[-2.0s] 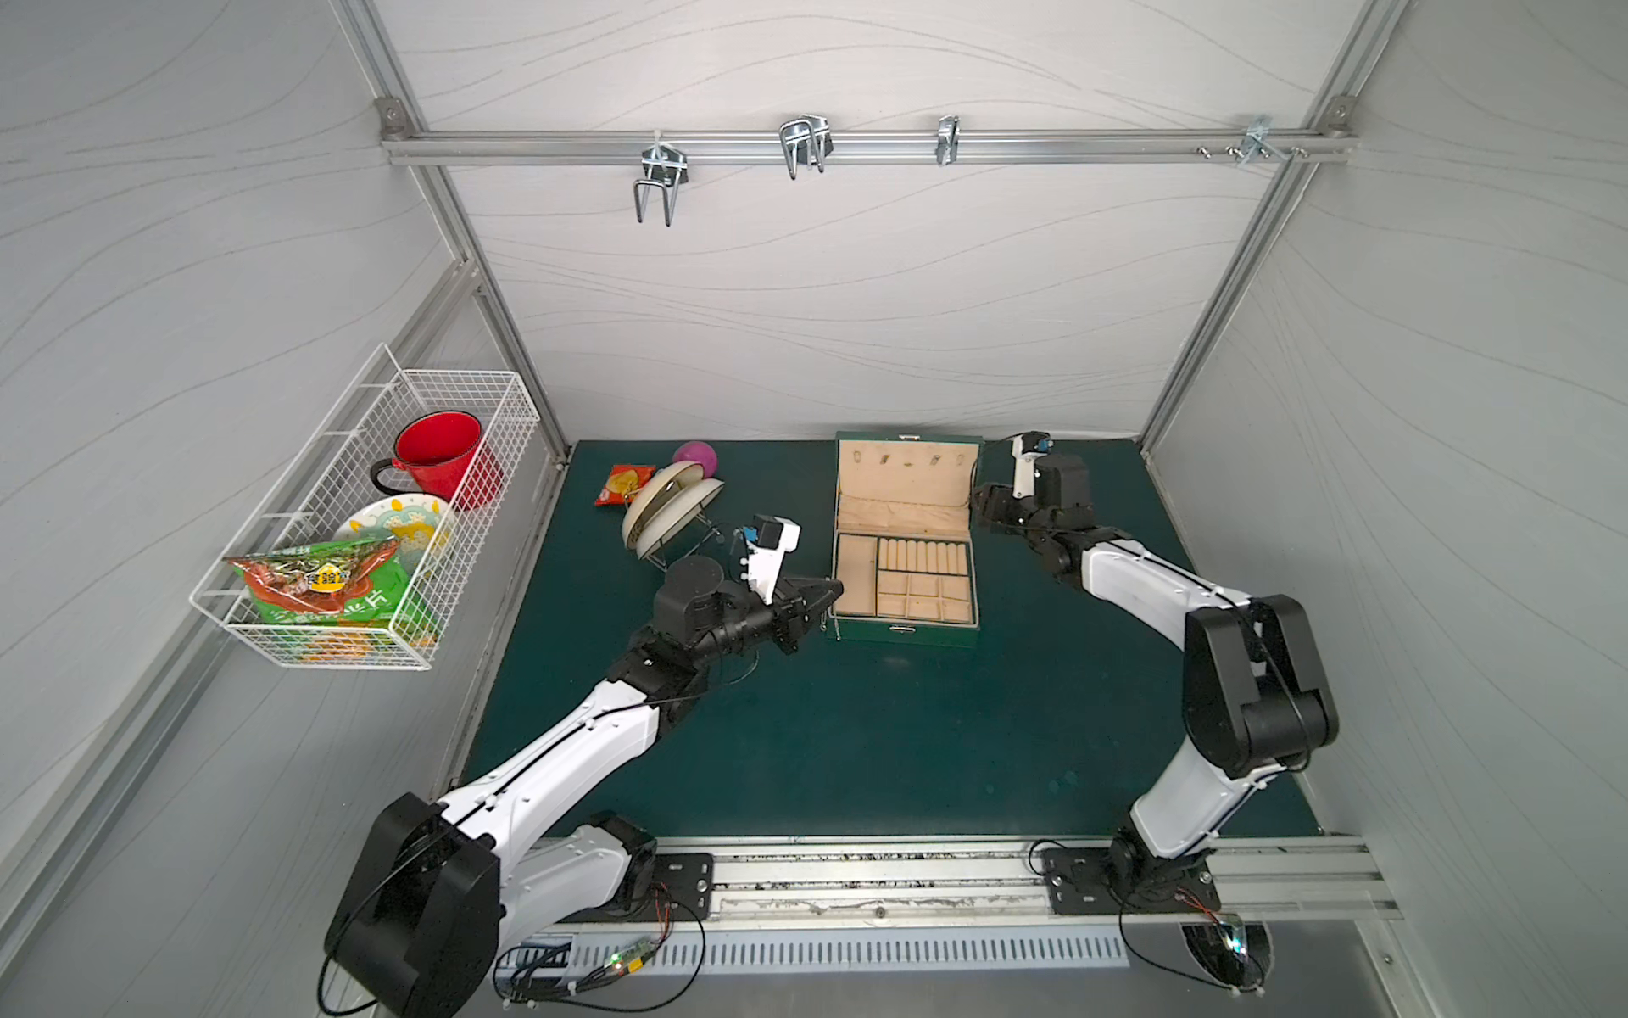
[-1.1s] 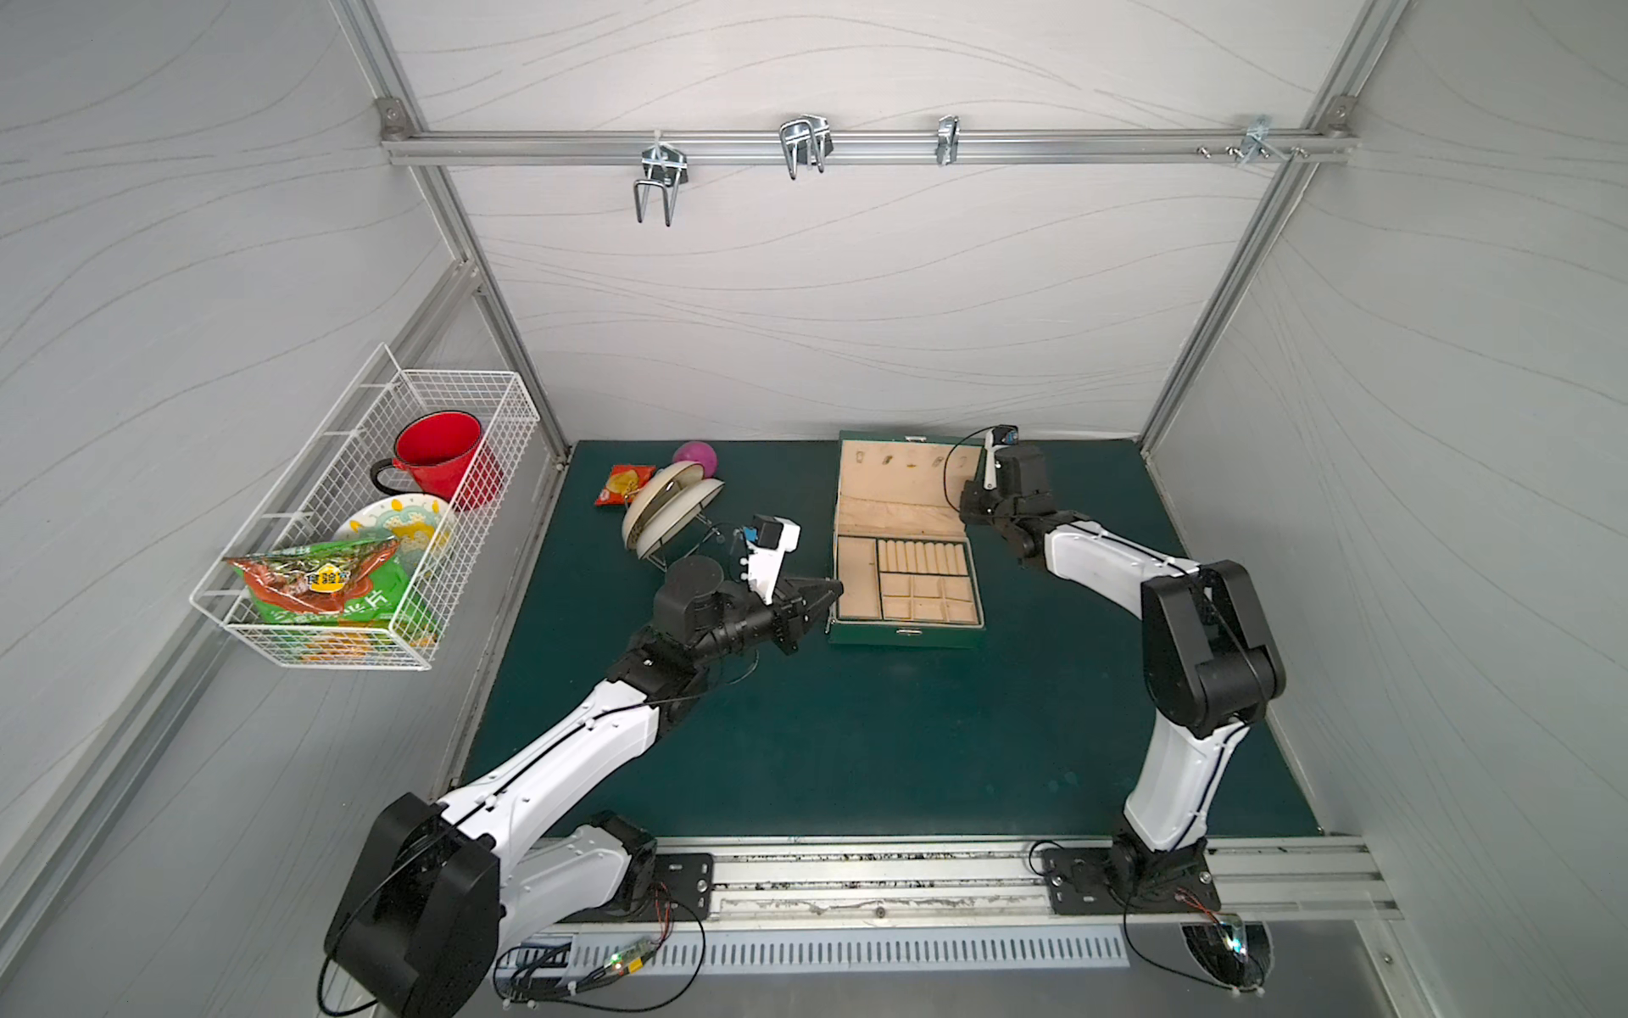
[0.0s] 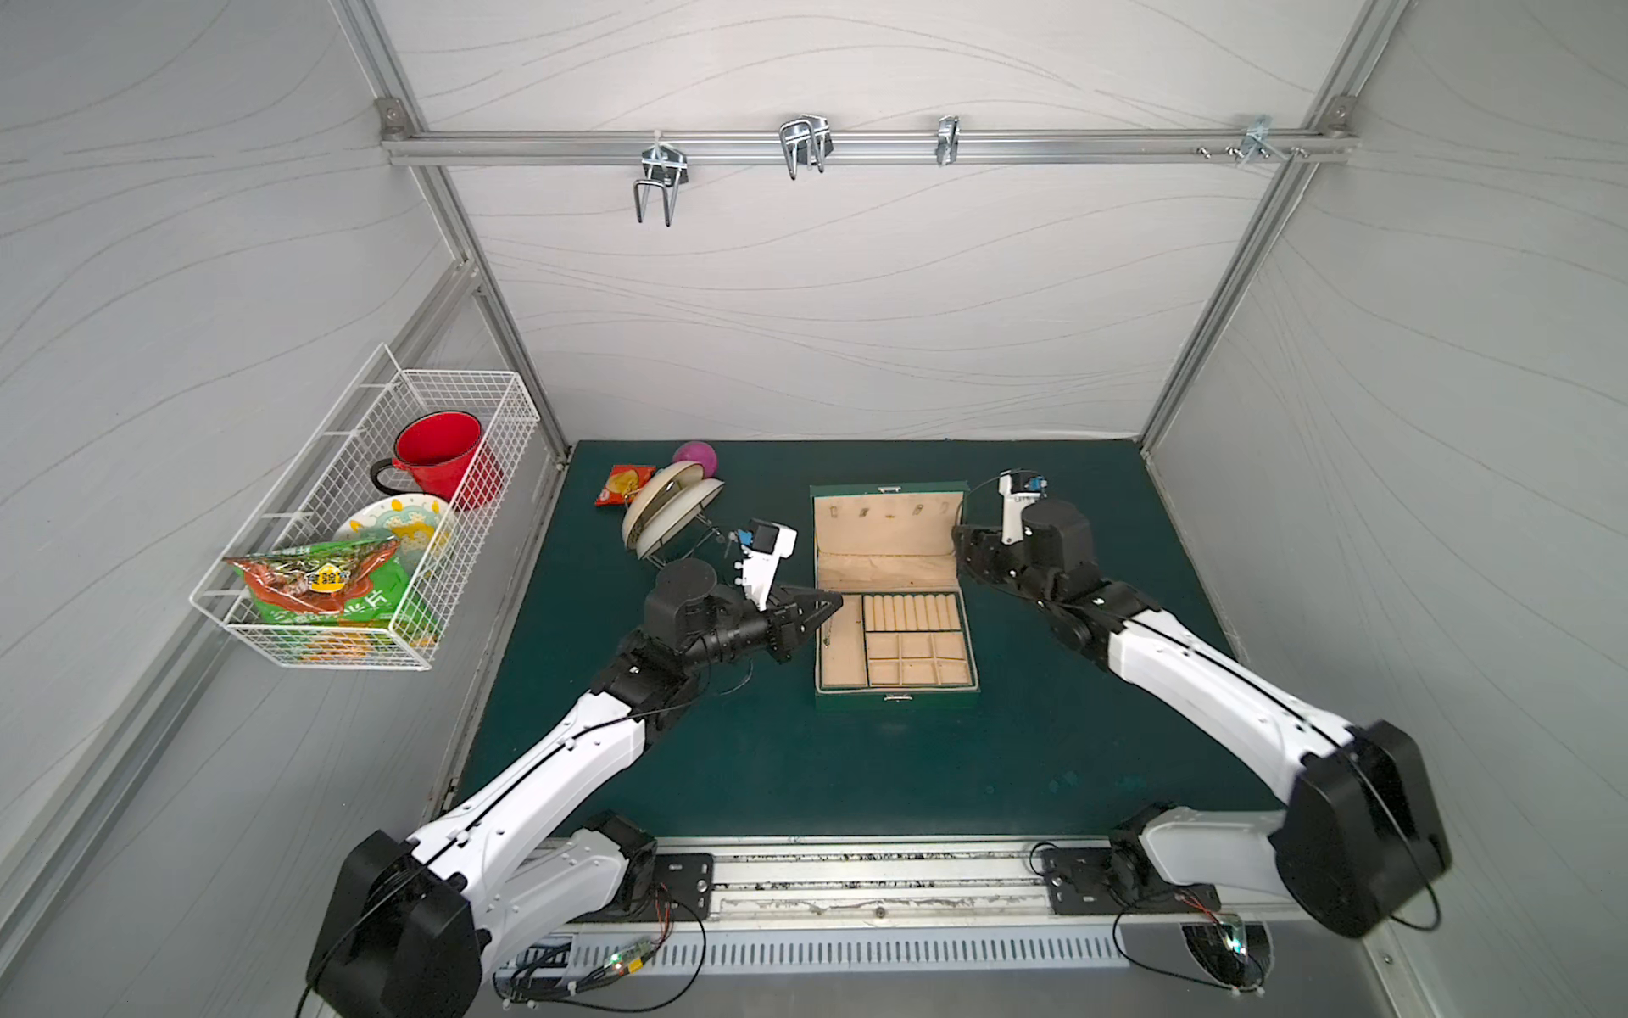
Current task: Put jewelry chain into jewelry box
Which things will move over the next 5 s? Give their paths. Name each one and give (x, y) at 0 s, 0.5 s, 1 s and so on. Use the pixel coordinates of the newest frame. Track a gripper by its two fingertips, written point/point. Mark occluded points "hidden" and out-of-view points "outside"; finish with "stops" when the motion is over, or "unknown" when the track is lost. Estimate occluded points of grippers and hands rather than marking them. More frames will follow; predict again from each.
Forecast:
thin jewelry chain: (839, 626) (864, 627) (897, 647) (908, 654) (911, 654) (911, 654) (904, 644) (904, 606) (906, 568) (906, 555) (908, 548)
left gripper: (842, 598)/(842, 603) (868, 598)/(868, 604) (905, 617)/(905, 625) (916, 626)/(916, 631) (921, 626)/(921, 634) (921, 628)/(921, 634) (908, 614)/(908, 619) (890, 569)/(890, 577) (881, 529)/(881, 537) (885, 510)/(885, 518) (895, 503)/(895, 510)
right gripper: (954, 527)/(956, 542) (934, 602)/(945, 621) (920, 626)/(905, 657) (918, 629)/(900, 659) (913, 633)/(893, 662) (901, 643)/(893, 655) (907, 633)/(903, 641) (923, 596)/(921, 604) (935, 560)/(935, 567) (934, 548)/(934, 555) (932, 542)/(932, 550)

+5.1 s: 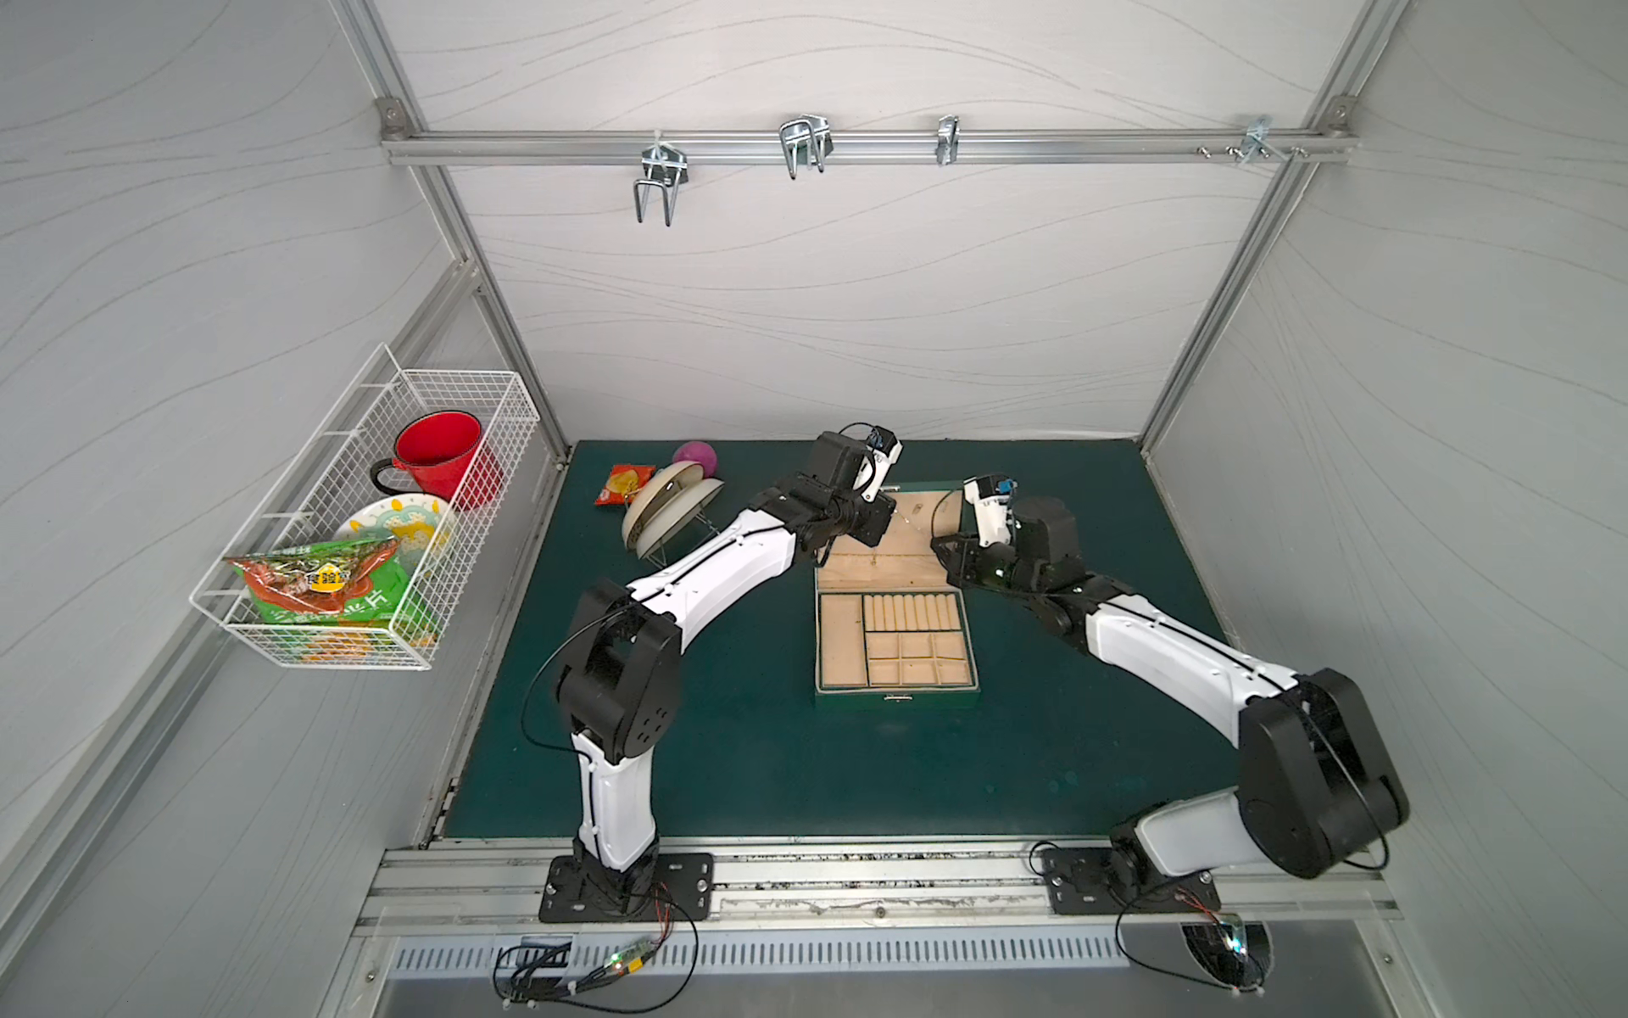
left gripper: (895, 501)/(895, 509) (900, 501)/(900, 509) (903, 502)/(903, 509) (903, 503)/(903, 511) (901, 504)/(901, 512) (894, 507)/(894, 515) (884, 515)/(884, 522) (873, 522)/(873, 530) (861, 534)/(861, 542) (849, 571)/(848, 581) (837, 609)/(835, 621)
right gripper: (931, 540)/(931, 547) (928, 540)/(928, 547) (925, 540)/(925, 548) (923, 546)/(923, 554) (919, 551)/(919, 558) (912, 556)/(912, 564) (902, 563)/(902, 571) (891, 567)/(891, 574) (883, 567)/(884, 574) (889, 542)/(894, 550) (894, 518)/(903, 526)

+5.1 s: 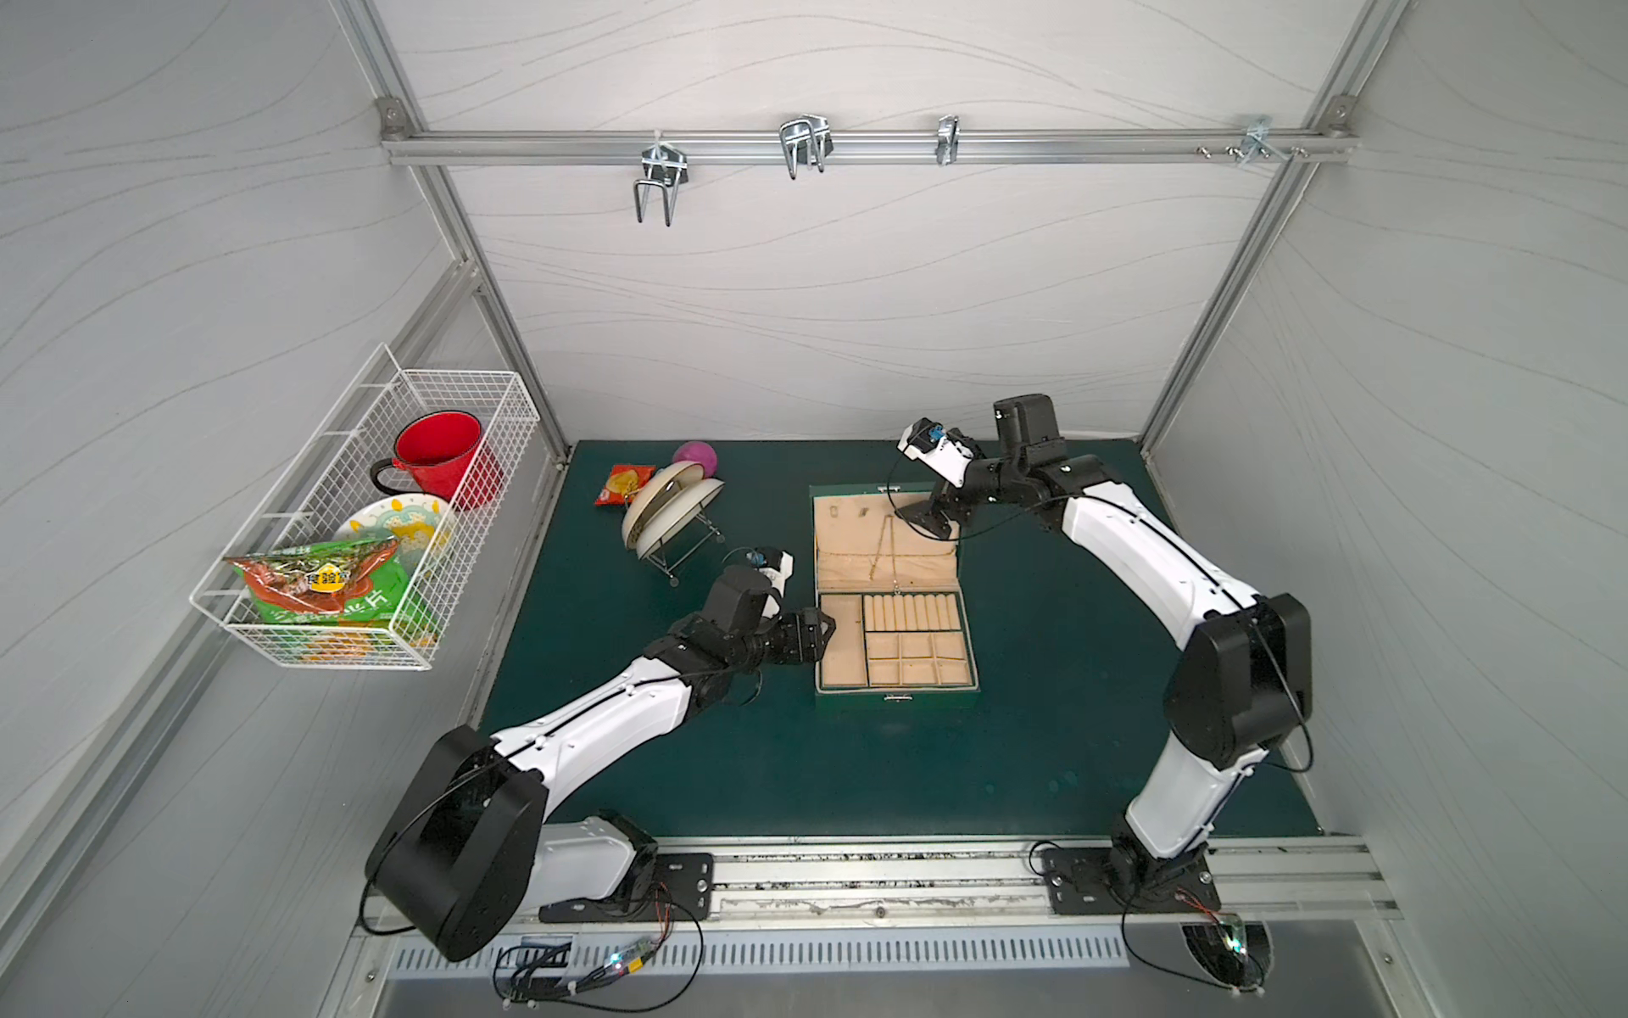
left gripper: (834, 618)/(832, 631) (834, 649)/(829, 662) (831, 654)/(828, 665) (829, 657)/(827, 667) (829, 657)/(827, 667) (829, 657)/(827, 667) (827, 657)/(825, 667) (827, 658)/(824, 669) (823, 659)/(821, 669) (817, 639)/(814, 649) (834, 593)/(831, 601)

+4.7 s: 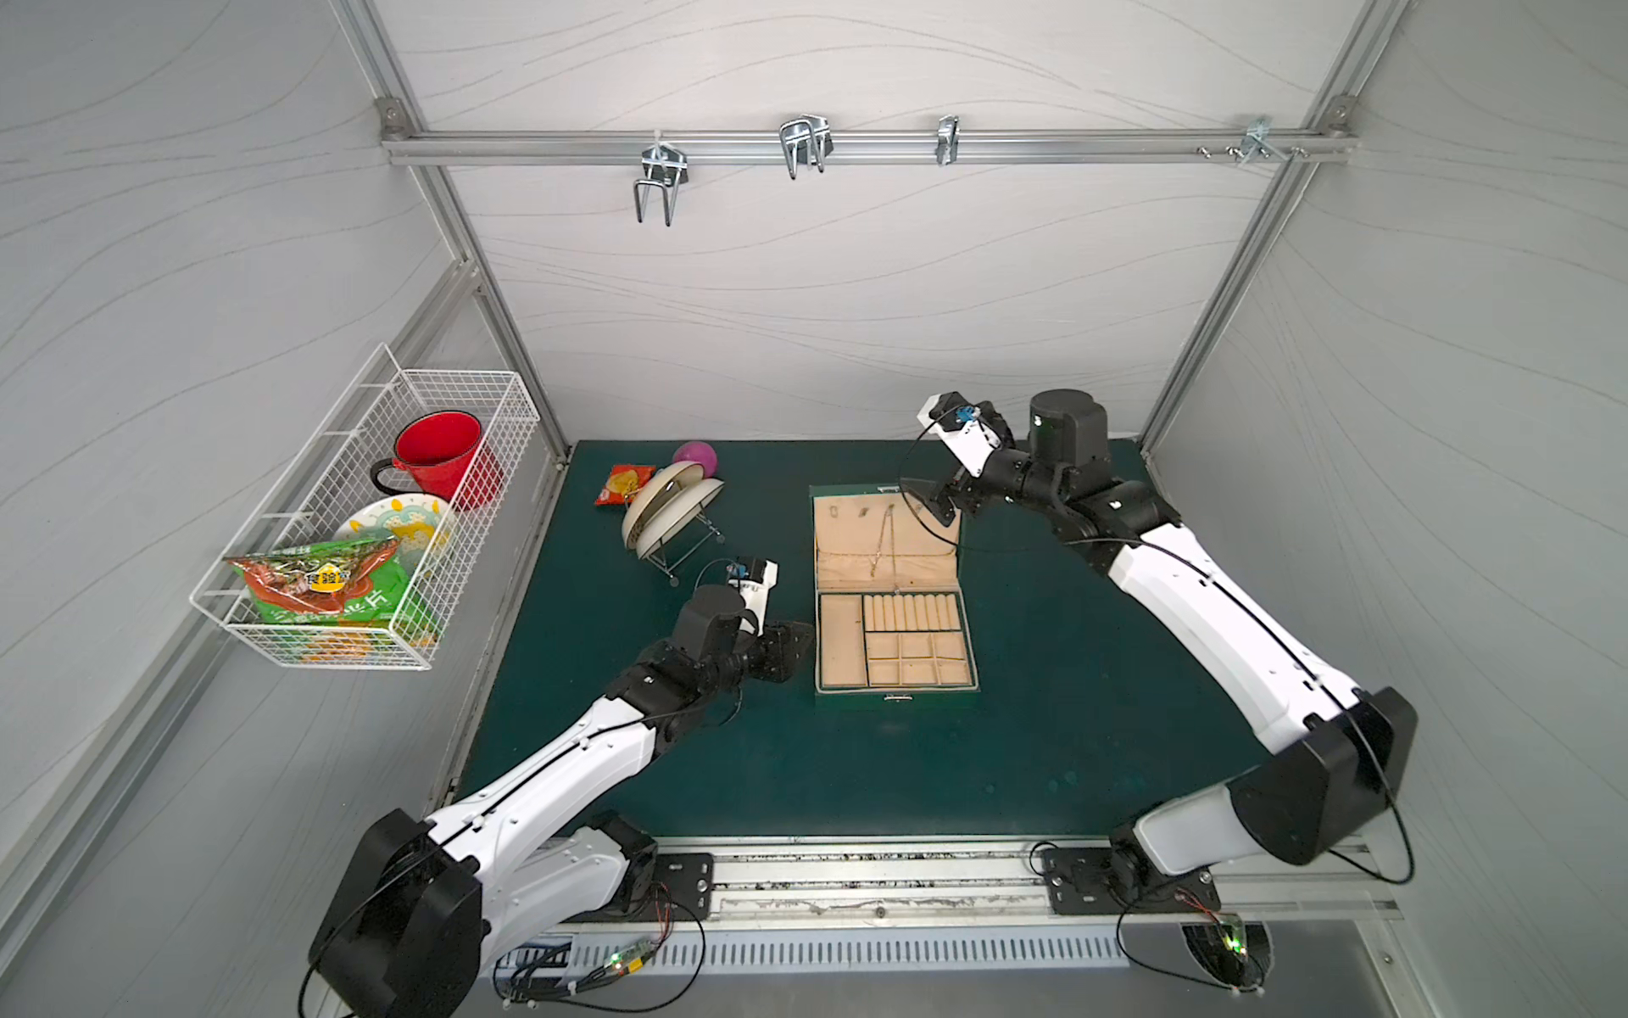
left gripper: (814, 629)/(811, 639) (844, 578)/(841, 586) (874, 549)/(871, 557) (883, 544)/(880, 551) (883, 546)/(881, 553) (873, 555)/(873, 562) (869, 564)/(870, 572) (864, 573)/(867, 581) (861, 579)/(864, 587) stops
right gripper: (900, 484)/(911, 494) (921, 517)/(925, 527) (902, 571)/(904, 581) (893, 576)/(895, 584) (892, 572)/(895, 580) (895, 563)/(895, 570) (895, 560)/(895, 568) (895, 561)/(895, 568) (890, 563)/(890, 571) (878, 558)/(878, 566) (875, 555)/(875, 563)

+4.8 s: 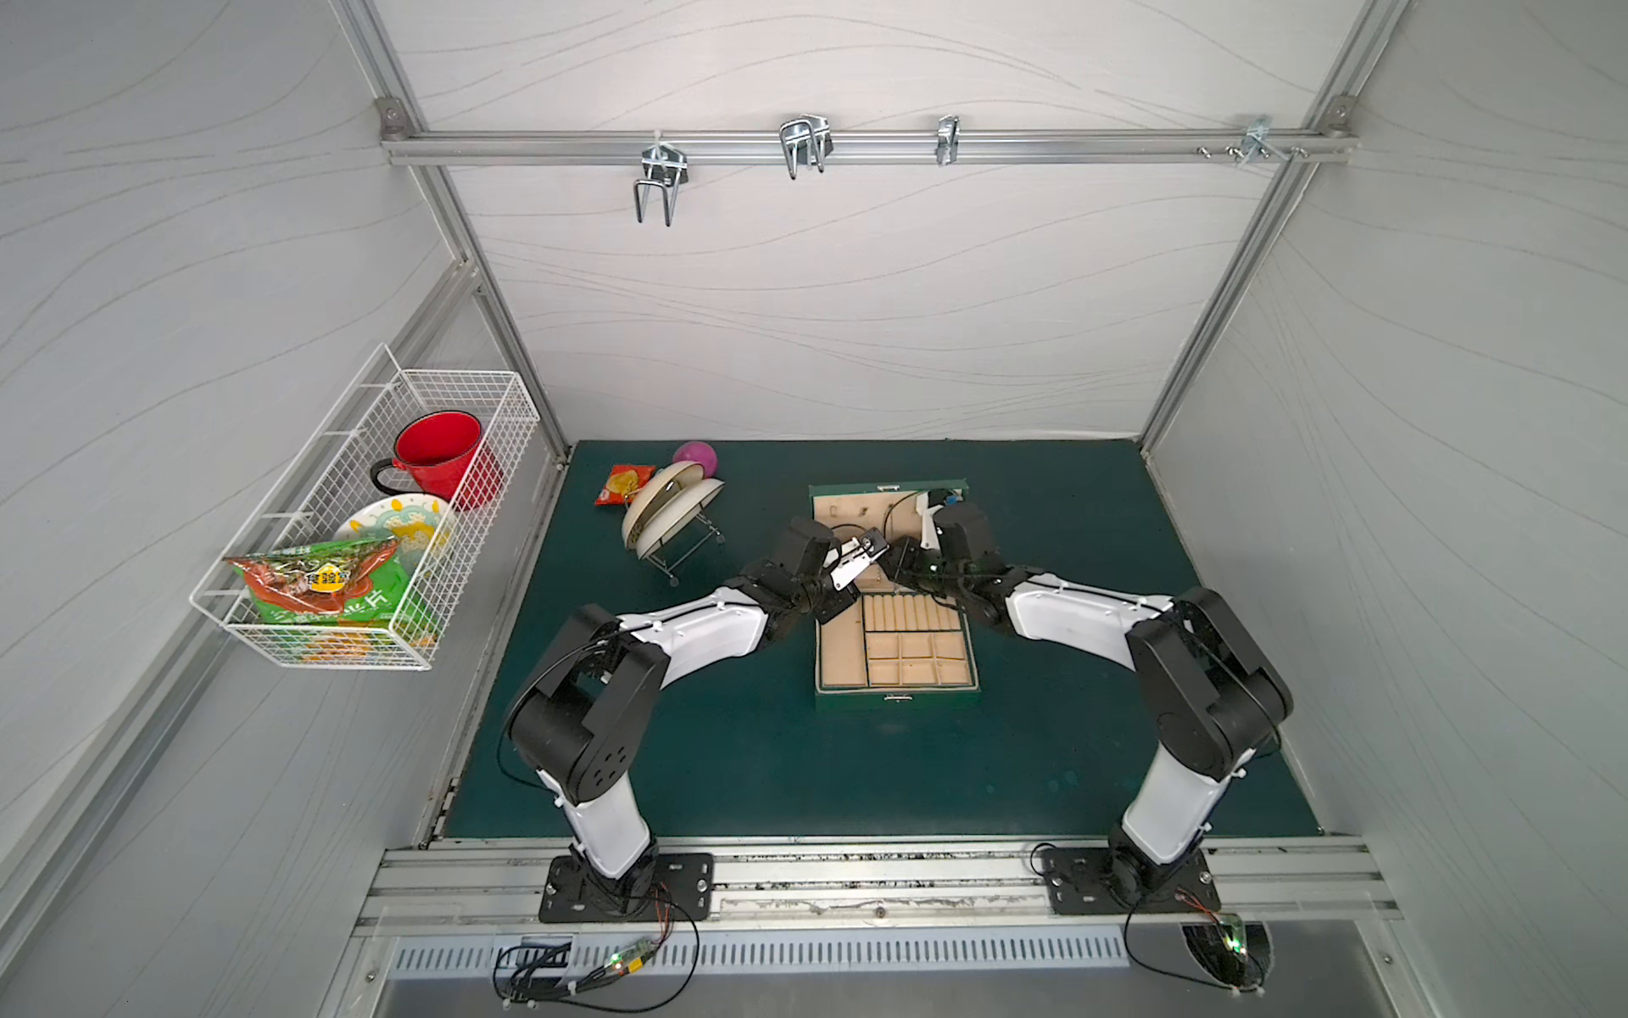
right gripper: (875, 555)/(875, 562) (875, 556)/(875, 564) (876, 557)/(876, 564) (877, 555)/(877, 563) (876, 555)/(876, 562) (873, 559)/(873, 567) (868, 572)/(868, 580) (865, 571)/(867, 579) (875, 566)/(878, 575) (906, 555)/(908, 563) (903, 554)/(905, 561)

